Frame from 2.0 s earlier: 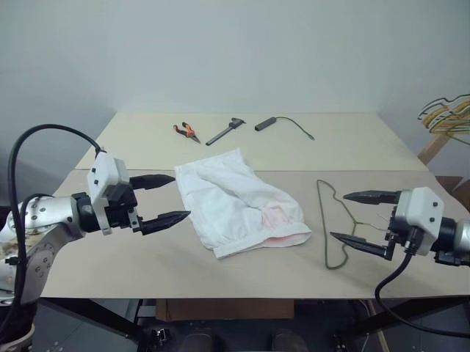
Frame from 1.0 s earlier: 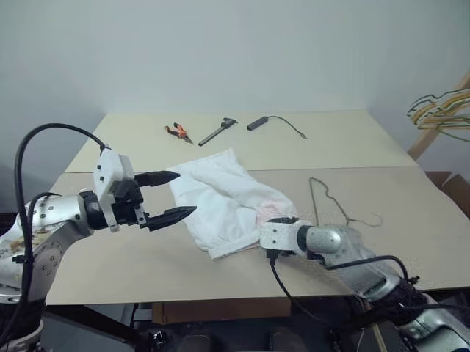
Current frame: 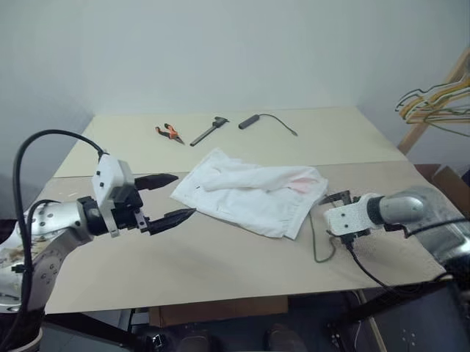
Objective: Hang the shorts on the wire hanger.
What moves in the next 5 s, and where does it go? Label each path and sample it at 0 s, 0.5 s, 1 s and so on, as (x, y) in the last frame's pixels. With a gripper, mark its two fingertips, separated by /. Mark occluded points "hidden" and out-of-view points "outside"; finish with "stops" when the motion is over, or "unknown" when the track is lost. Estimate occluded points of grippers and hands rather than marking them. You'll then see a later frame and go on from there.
white shorts: (251, 194) (250, 193) (250, 190) (249, 184) (240, 174) (230, 164) (209, 62) (228, 136) (220, 192) (221, 210) (222, 227)
green wire hanger: (326, 218) (328, 217) (328, 216) (328, 215) (326, 213) (324, 212) (325, 211) (314, 205) (311, 208) (315, 209) (319, 210)
left gripper: (179, 177)/(197, 209) (179, 177)/(197, 210) (179, 183)/(192, 214) (177, 182)/(182, 207) (174, 160)/(177, 177) (172, 139)/(172, 146) outside (170, 135)/(170, 139) (161, 232)/(161, 241) (158, 259)/(155, 285) (155, 286)/(150, 330)
right gripper: (318, 204)/(325, 229) (288, 221)/(286, 237) (295, 213)/(295, 218) (308, 189)/(308, 194) (302, 158)/(302, 163) (297, 127)/(297, 132) (289, 2)/(291, 6) (300, 122)/(300, 127) (280, 192)/(281, 196) (296, 208)/(295, 222) (312, 224)/(310, 248)

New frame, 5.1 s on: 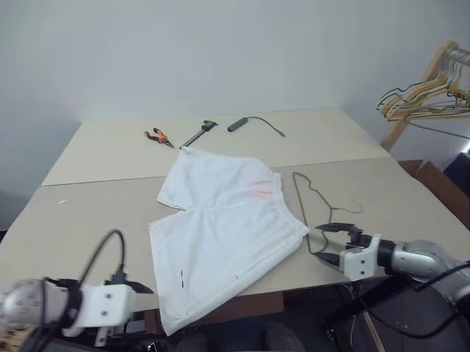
white shorts: (222, 231) (226, 231) (226, 233) (221, 236) (207, 239) (205, 239) (204, 239) (207, 238) (214, 236) (220, 234) (222, 233)
green wire hanger: (319, 210) (337, 200) (353, 184) (348, 139) (276, 155) (268, 159) (258, 162) (250, 172) (256, 176) (262, 180) (299, 189)
left gripper: (154, 292)/(149, 339) (162, 237)/(158, 281) (185, 193)/(191, 231) (205, 147)/(218, 177) (218, 145)/(228, 168) (228, 186)/(232, 201) (215, 188)/(217, 191) (204, 188)/(205, 193) (207, 185)/(209, 193) (209, 181)/(212, 194) (190, 166)/(197, 192)
right gripper: (315, 227)/(313, 253) (337, 209)/(332, 233) (347, 202)/(346, 214) (353, 176)/(354, 180) (319, 151)/(319, 154) (313, 149)/(312, 152) (312, 152)/(310, 167) (309, 168)/(307, 196) (304, 186)/(302, 203) (298, 204)/(298, 210) (322, 228)/(322, 232)

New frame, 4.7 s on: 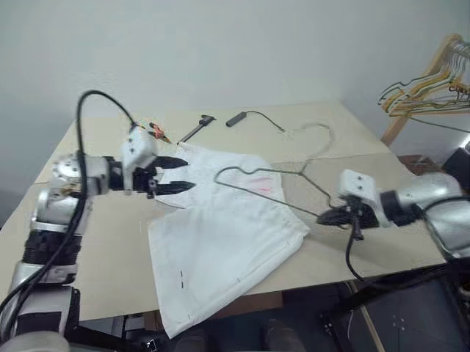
green wire hanger: (289, 182) (307, 194) (325, 205) (333, 203) (333, 208) (333, 208) (333, 206) (330, 209) (340, 216) (321, 208) (316, 210)
left gripper: (189, 163)/(196, 184) (191, 168)/(198, 197) (193, 172)/(199, 209) (191, 176)/(197, 214) (188, 176)/(195, 214) (187, 177)/(195, 215) (187, 179)/(195, 217) (187, 179)/(195, 217) (184, 172)/(192, 211) (184, 171)/(192, 210) (182, 175)/(191, 214)
right gripper: (316, 219)/(316, 222) (326, 235)/(326, 238) (336, 252)/(336, 254) (341, 247)/(341, 249) (343, 255)/(342, 257) (343, 253)/(343, 255) (342, 248)/(342, 251) (344, 254)/(343, 256) (359, 265)/(358, 267) (339, 253)/(339, 256) (338, 256)/(338, 259)

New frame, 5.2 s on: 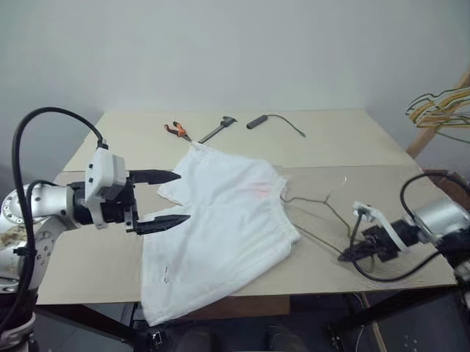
green wire hanger: (314, 211) (323, 209) (324, 207) (327, 199) (319, 192) (308, 191) (298, 186) (285, 180) (271, 170) (257, 160) (244, 165)
left gripper: (181, 176)/(191, 216) (182, 178)/(191, 218) (187, 180)/(195, 220) (187, 179)/(195, 219) (187, 180)/(195, 220) (188, 182)/(196, 222) (189, 187)/(197, 226) (188, 182)/(196, 222) (184, 167)/(191, 208) (181, 152)/(186, 194) (182, 147)/(184, 183)
right gripper: (338, 257)/(338, 260) (346, 255)/(346, 257) (347, 252)/(347, 254) (349, 243)/(348, 245) (339, 234)/(338, 236) (324, 231)/(323, 234) (309, 224)/(308, 227) (299, 217)/(298, 220) (294, 203)/(293, 207) (289, 190)/(288, 194) (284, 193)/(283, 198)

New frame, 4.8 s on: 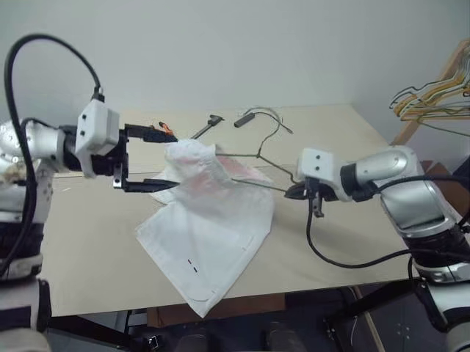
white shorts: (209, 222) (206, 225) (204, 228) (202, 226) (199, 230) (201, 232) (213, 232) (225, 229) stops
green wire hanger: (246, 163) (242, 167) (237, 171) (228, 155) (225, 149) (223, 154) (216, 166) (212, 173) (211, 190) (213, 194) (220, 190)
left gripper: (178, 140)/(181, 183) (187, 157)/(189, 183) (195, 175)/(198, 183) (190, 175)/(192, 179) (186, 178)/(189, 181) (183, 182)/(186, 185) (176, 188)/(179, 192) (173, 193)/(176, 196) (171, 204)/(174, 208) (173, 203)/(176, 207) (179, 196)/(182, 200)
right gripper: (285, 193)/(284, 197) (282, 194)/(281, 200) (280, 196)/(278, 203) (322, 171)/(307, 188) (288, 179)/(271, 196) (257, 191)/(250, 201) (273, 188)/(272, 191) (285, 181)/(284, 184) (287, 178)/(286, 183) (286, 175)/(285, 179) (282, 173)/(278, 189)

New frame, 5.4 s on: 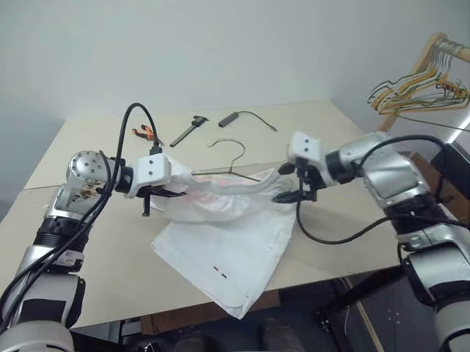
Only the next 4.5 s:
white shorts: (225, 229) (229, 231) (234, 235) (279, 230) (340, 214) (397, 201) (430, 203) (445, 213) (447, 221) (448, 227)
green wire hanger: (226, 185) (234, 182) (243, 178) hidden hidden hidden hidden hidden hidden hidden
left gripper: (184, 190)/(187, 194) (188, 177)/(191, 189) (192, 162)/(195, 184) (196, 130)/(206, 160) (214, 101)/(230, 129) (229, 78)/(249, 106) (230, 82)/(251, 112) (232, 87)/(252, 120) (234, 89)/(253, 124) (236, 91)/(256, 126)
right gripper: (278, 171)/(271, 200) (276, 183)/(269, 206) (275, 197)/(272, 205) (322, 203)/(319, 208) (387, 196)/(384, 201) (438, 191)/(436, 195) outside outside outside outside

